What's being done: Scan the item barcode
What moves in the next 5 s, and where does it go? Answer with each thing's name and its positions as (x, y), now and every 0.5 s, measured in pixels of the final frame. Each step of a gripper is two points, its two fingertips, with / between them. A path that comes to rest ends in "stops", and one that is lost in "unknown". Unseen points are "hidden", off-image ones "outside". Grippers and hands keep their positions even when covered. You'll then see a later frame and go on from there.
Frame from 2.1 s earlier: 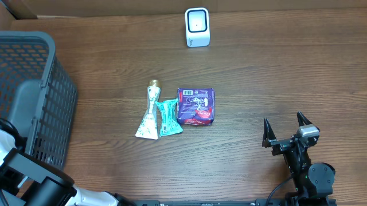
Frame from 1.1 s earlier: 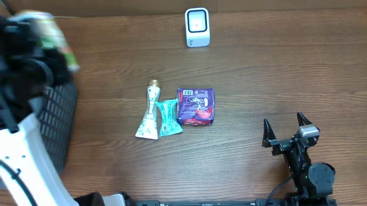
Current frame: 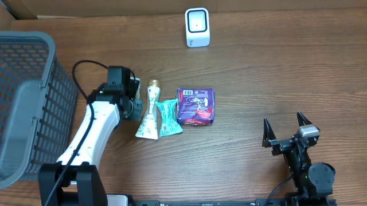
green drink pouch: (133, 100) (135, 109) stops
robot's left gripper: (128, 110)/(129, 110) (124, 111)/(141, 114) (101, 68)/(135, 70) (54, 67)/(94, 59) outside/(33, 80) stops
robot's right gripper: (265, 120)/(297, 113) (265, 120)/(297, 113) (265, 120)/(297, 113) (265, 120)/(297, 113) (265, 120)/(297, 113) (265, 120)/(297, 113) (265, 120)/(297, 113) (265, 120)/(297, 113) (266, 118)/(298, 112) (258, 121)/(288, 108) (237, 100)/(256, 88)

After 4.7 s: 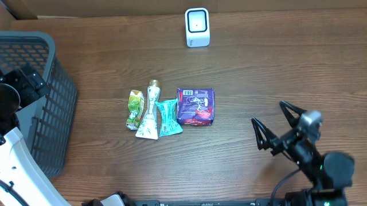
purple square package: (196, 106) (196, 106) (196, 106) (195, 106) (195, 106) (198, 102) (214, 92) (222, 78) (224, 81) (224, 83) (216, 81)
robot's right gripper: (252, 117)/(279, 101) (231, 93)/(248, 90) (216, 96)/(231, 99) (206, 110)/(222, 114) (201, 108)/(213, 111) (206, 109)/(206, 109) (230, 90)/(230, 90) (234, 82)/(241, 80) (245, 77)/(262, 80) (234, 89)/(247, 95) (220, 92)/(222, 93)

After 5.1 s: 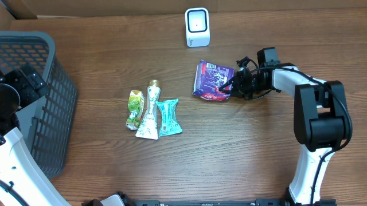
purple square package: (214, 81) (239, 31) hidden hidden (218, 2) (210, 4) (209, 3) (208, 5) (204, 17) (210, 34) (253, 65)
robot's right gripper: (222, 92)/(222, 93) (250, 42)/(251, 42) outside outside (227, 0)/outside (222, 2)/(222, 1) (221, 2)/(221, 1) (220, 3)/(220, 3) (219, 18)/(219, 17) (231, 49)/(231, 49) (263, 75)/(263, 75)

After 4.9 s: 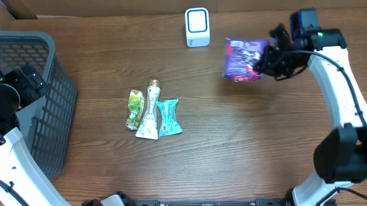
purple square package: (245, 60) (283, 86) (287, 89) (291, 91) stops
robot's right gripper: (256, 71)/(256, 71) (290, 99)/(290, 99) (290, 102)/(300, 113) (294, 81)/(316, 96) (223, 84)/(248, 86) (189, 105)/(212, 103) (182, 110)/(205, 108) (174, 109)/(196, 106) stops

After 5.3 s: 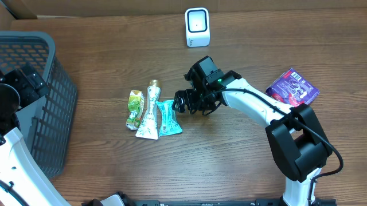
teal snack packet: (169, 117) (169, 117) (169, 117) (167, 118) (186, 103) (206, 97) (204, 106) (204, 106) (204, 105) (203, 100) (203, 98)
robot's right gripper: (175, 111)/(197, 108) (172, 104)/(194, 100) (167, 111)/(183, 107) (168, 108)/(172, 107) (183, 101)/(184, 101) (216, 89)/(222, 91) (217, 84)/(240, 77) (212, 95)/(225, 85) (203, 106)/(211, 99) (205, 106)/(205, 105) (220, 84)/(220, 84)

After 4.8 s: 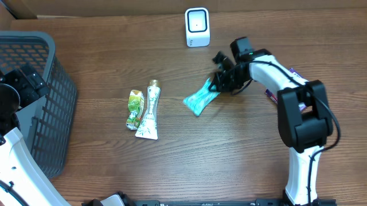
teal snack packet: (202, 97) (203, 99) (203, 100) (199, 102) (201, 82) (209, 60) hidden hidden (199, 10) (201, 17) (205, 20)
robot's right gripper: (210, 93)/(210, 93) (214, 94)/(222, 96) (209, 99)/(224, 97) (205, 101)/(205, 100) (209, 90)/(209, 90) (218, 57)/(219, 56) (223, 21)/(223, 21) outside (199, 10)/(199, 9) (200, 14)/(200, 14) (205, 19)/(205, 19)

